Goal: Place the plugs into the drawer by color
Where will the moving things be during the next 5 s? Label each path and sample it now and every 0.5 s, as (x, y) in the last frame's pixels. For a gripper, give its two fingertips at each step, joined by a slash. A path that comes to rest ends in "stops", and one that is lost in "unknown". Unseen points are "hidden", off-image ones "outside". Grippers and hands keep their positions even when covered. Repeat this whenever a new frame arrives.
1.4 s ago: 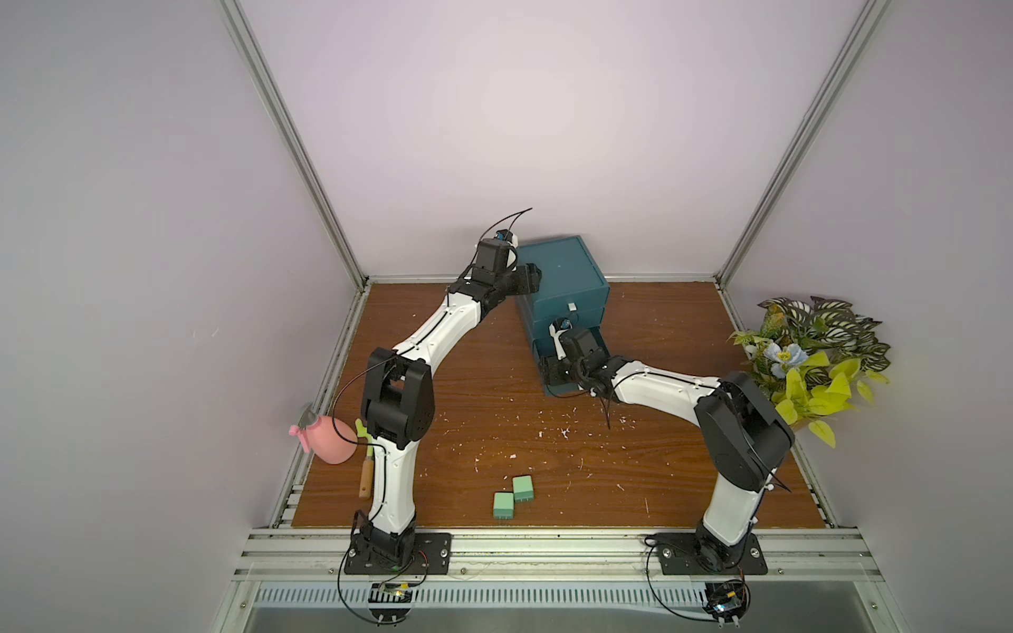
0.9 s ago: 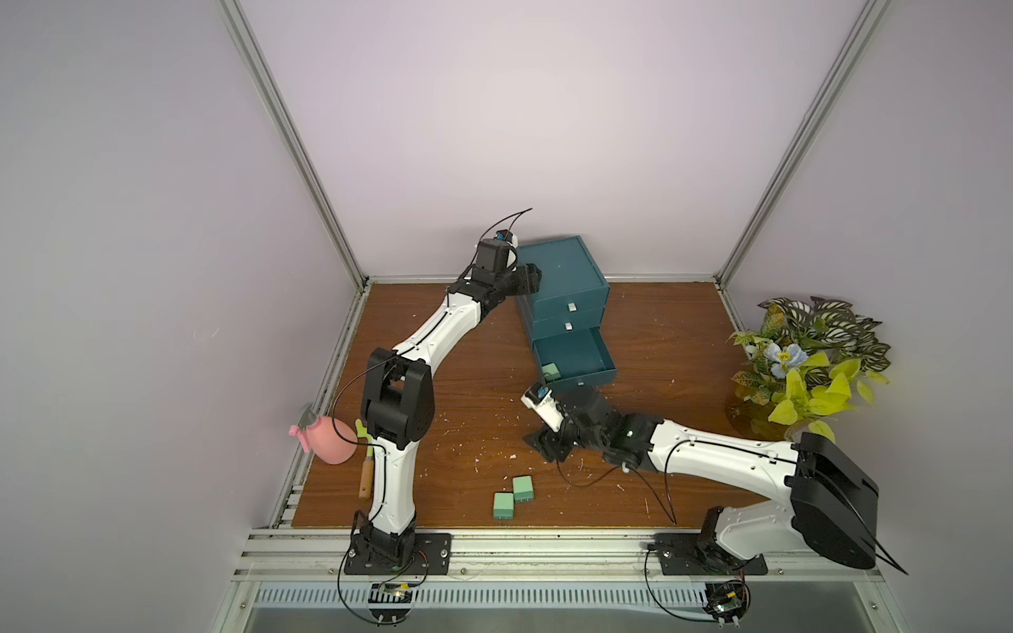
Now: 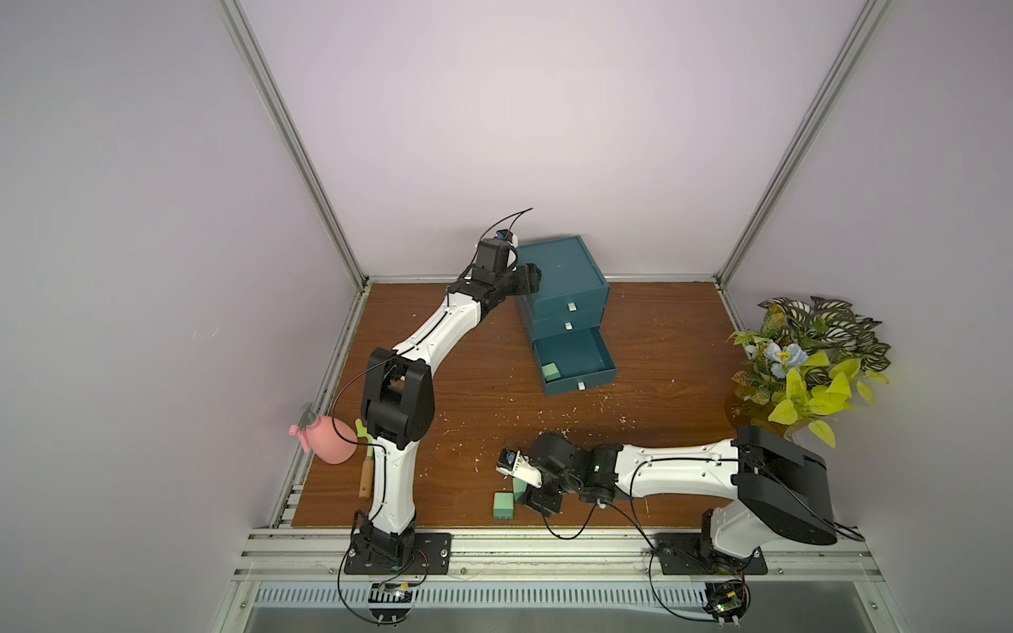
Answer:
green plug: (522, 487) (527, 472) (532, 456) (560, 405) hidden hidden hidden hidden (573, 354) stops
right gripper: (521, 500)/(524, 479) (523, 482)/(531, 464) (525, 464)/(537, 449) (554, 413)/(562, 397) (573, 380)/(575, 363) (573, 376)/(573, 359) (571, 375)/(571, 357) (570, 373)/(571, 356) (547, 420)/(550, 402) (505, 504)/(516, 485) (500, 512)/(508, 492)

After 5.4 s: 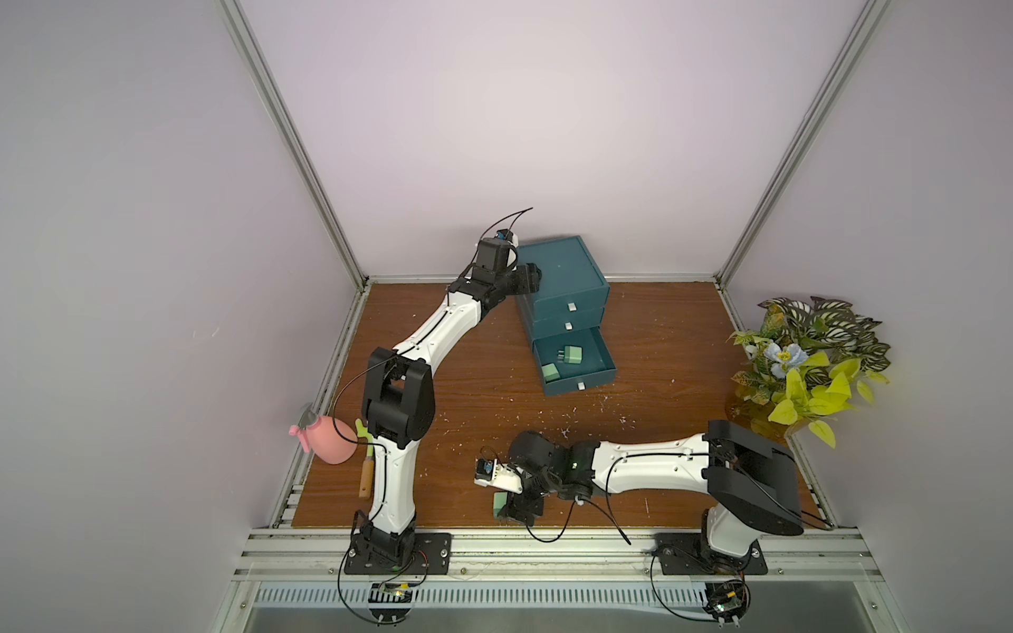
green plug: (503, 505) (503, 505) (504, 501) (506, 484) (555, 388) (596, 363) (598, 366) (598, 367) (596, 368) (595, 369) hidden
right gripper: (500, 516)/(506, 494) (500, 516)/(505, 494) (500, 512)/(506, 491) (502, 495)/(510, 475) (549, 396)/(561, 381) (594, 373)/(594, 354) (595, 376)/(597, 356) (595, 380)/(597, 359) (588, 391)/(599, 382) (581, 389)/(596, 385) (571, 374)/(587, 371)

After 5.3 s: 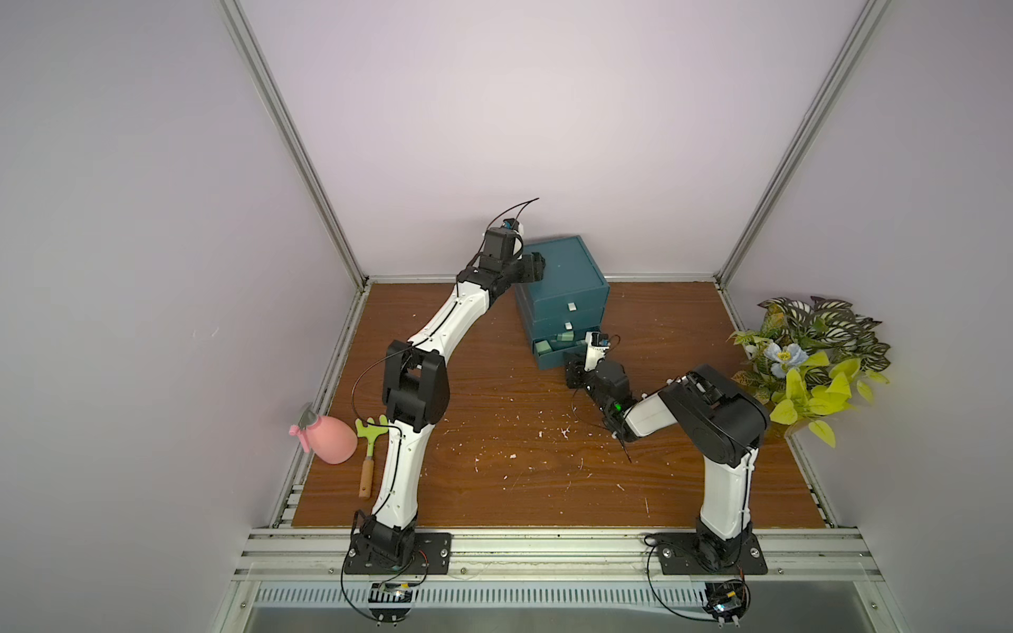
left gripper: (540, 256)/(541, 277) (538, 251)/(540, 272) (536, 246)/(539, 268) (535, 244)/(538, 266) (534, 252)/(538, 273) (533, 260)/(538, 279) (530, 269)/(536, 289) (521, 286)/(528, 308) (481, 324)/(502, 336) (413, 360)/(457, 360) (378, 372)/(431, 370)
right gripper: (567, 361)/(581, 358) (575, 347)/(581, 337) (583, 333)/(582, 316) (590, 320)/(584, 298) (597, 313)/(592, 293) (604, 306)/(600, 287) (611, 304)/(608, 286) (621, 321)/(619, 298) (636, 351)/(651, 337) (654, 364)/(696, 365) (665, 362)/(715, 366)

